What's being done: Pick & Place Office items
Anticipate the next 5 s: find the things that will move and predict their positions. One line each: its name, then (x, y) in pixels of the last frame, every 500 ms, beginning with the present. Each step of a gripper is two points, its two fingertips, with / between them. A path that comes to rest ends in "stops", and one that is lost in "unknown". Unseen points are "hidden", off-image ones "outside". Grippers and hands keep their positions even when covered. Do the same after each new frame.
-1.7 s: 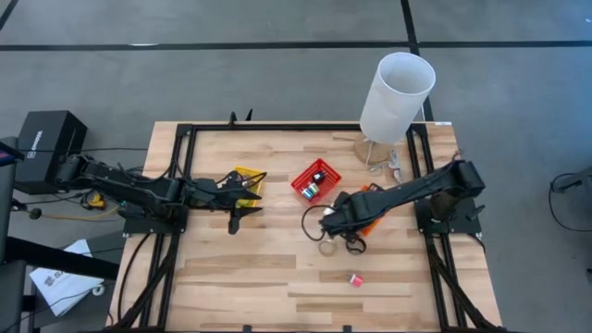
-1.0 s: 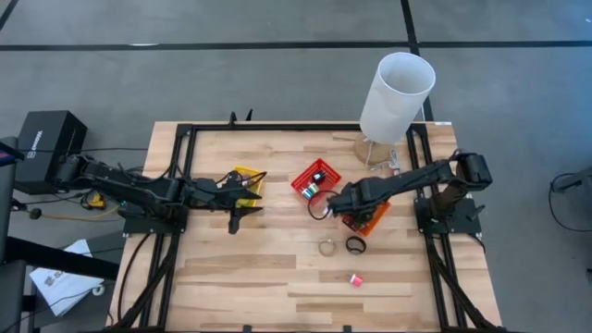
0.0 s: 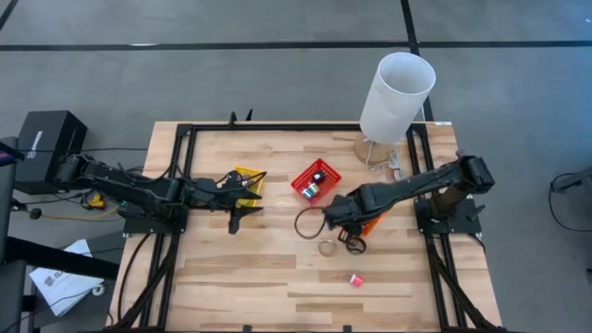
clear tape roll: (327, 247) (327, 247) (327, 247) (327, 247) (327, 247) (327, 247) hidden hidden hidden hidden (311, 227)
robot's left gripper: (262, 198)/(262, 208) (262, 199)/(262, 207) (262, 209)/(262, 218) (285, 223)/(284, 233) (287, 219)/(286, 230) (286, 217)/(285, 227) (286, 217)/(285, 228) (286, 217)/(285, 228) (286, 217)/(285, 228) (286, 220)/(285, 231) (287, 224)/(285, 234)
robot's right gripper: (351, 223)/(355, 213) (344, 235)/(346, 224) (346, 248)/(346, 237) (355, 248)/(355, 238) (330, 261)/(330, 251) (326, 265)/(326, 257) (325, 262)/(325, 254) (326, 253)/(326, 246) (326, 251)/(326, 250) (313, 243)/(313, 242) (312, 233)/(312, 233)

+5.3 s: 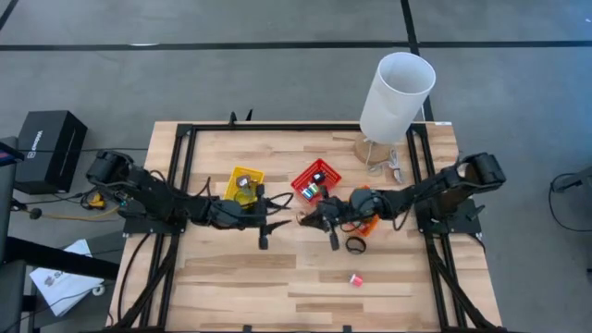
clear tape roll: (302, 217) (291, 216) (290, 216) hidden hidden hidden hidden hidden hidden hidden hidden
robot's left gripper: (290, 210)/(291, 220) (291, 205)/(293, 215) (292, 210)/(292, 211) (288, 205)/(288, 205) (250, 183)/(251, 184) (244, 193)/(245, 194) (243, 189)/(247, 194) stops
robot's right gripper: (300, 222)/(300, 222) (289, 219)/(289, 219) (289, 221)/(289, 219) (298, 223)/(298, 217) (300, 224)/(301, 218) (300, 224)/(300, 218) (300, 222)/(300, 216) (303, 228)/(304, 218) (323, 231)/(320, 220) (327, 223)/(322, 210) (329, 222)/(324, 211)

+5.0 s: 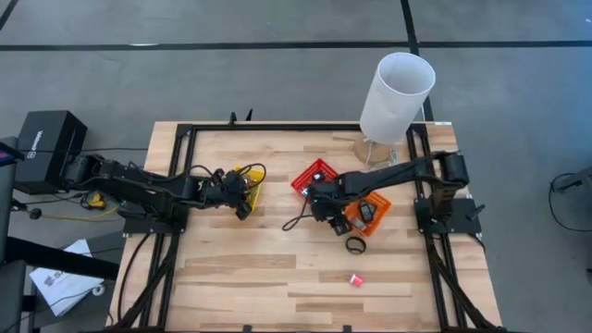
orange basket: (366, 211) (370, 211) (379, 207) stops
small grey digital display: (359, 224) (362, 224) (373, 221) stops
robot's right gripper: (329, 222)/(324, 211) (339, 219)/(332, 208) (358, 222)/(352, 210) (344, 218)/(339, 207) (343, 223)/(338, 211) (342, 219)/(339, 211) (334, 221)/(330, 214) (313, 191)/(311, 182) (322, 186)/(321, 177) (323, 193)/(321, 184) (331, 203)/(331, 192)

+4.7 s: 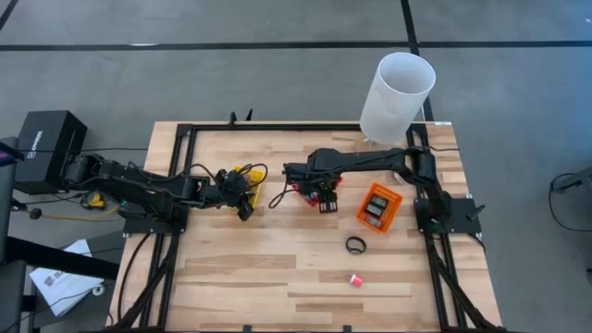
robot's right gripper: (328, 196)/(327, 186) (334, 214)/(334, 203) (343, 258)/(343, 247) (362, 277)/(362, 266) (358, 286)/(360, 275) (350, 284)/(353, 274) (334, 255)/(339, 247) (340, 245)/(347, 239) (345, 247)/(353, 242) (344, 254)/(349, 249) (328, 242)/(329, 241)

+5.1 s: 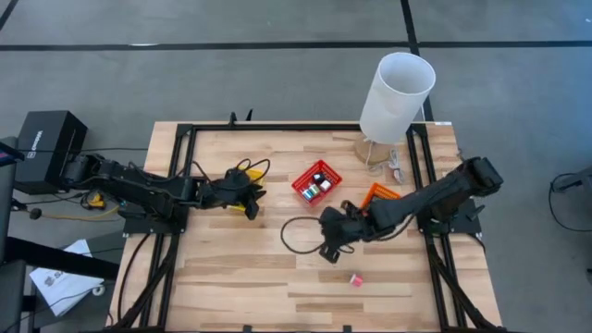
black tape roll: hidden (333, 197) (331, 204) (318, 213) (298, 221) (290, 217) (285, 216) (283, 215) (273, 205) hidden hidden
robot's left gripper: (262, 188)/(265, 192) (274, 194)/(275, 200) (275, 194)/(276, 199) (275, 190)/(276, 196) (285, 203)/(286, 210) (288, 208)/(288, 214) (288, 207)/(288, 213) (288, 210)/(288, 211) (284, 205)/(284, 205) (256, 183)/(257, 184) (238, 188)/(239, 189)
robot's right gripper: (323, 235)/(324, 234) (323, 210)/(323, 210) (331, 209)/(331, 208) (307, 210)/(307, 209) (289, 224)/(289, 223) (287, 220)/(287, 220) (280, 216)/(280, 215) (281, 215)/(281, 213) (291, 219)/(291, 215) (294, 220)/(295, 216) (294, 223)/(295, 219)

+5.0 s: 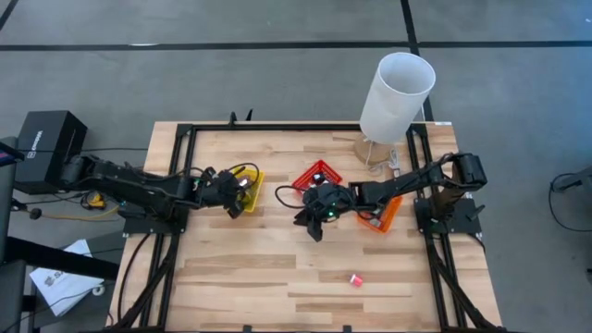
robot's right gripper: (294, 223)/(295, 219) (293, 217)/(295, 213) (307, 242)/(308, 237) (333, 262)/(334, 249) (354, 284)/(358, 270) (356, 290)/(361, 277) (353, 287)/(358, 274) (351, 288)/(356, 275) (350, 285)/(355, 275) (350, 284)/(354, 276) (341, 276)/(342, 267)

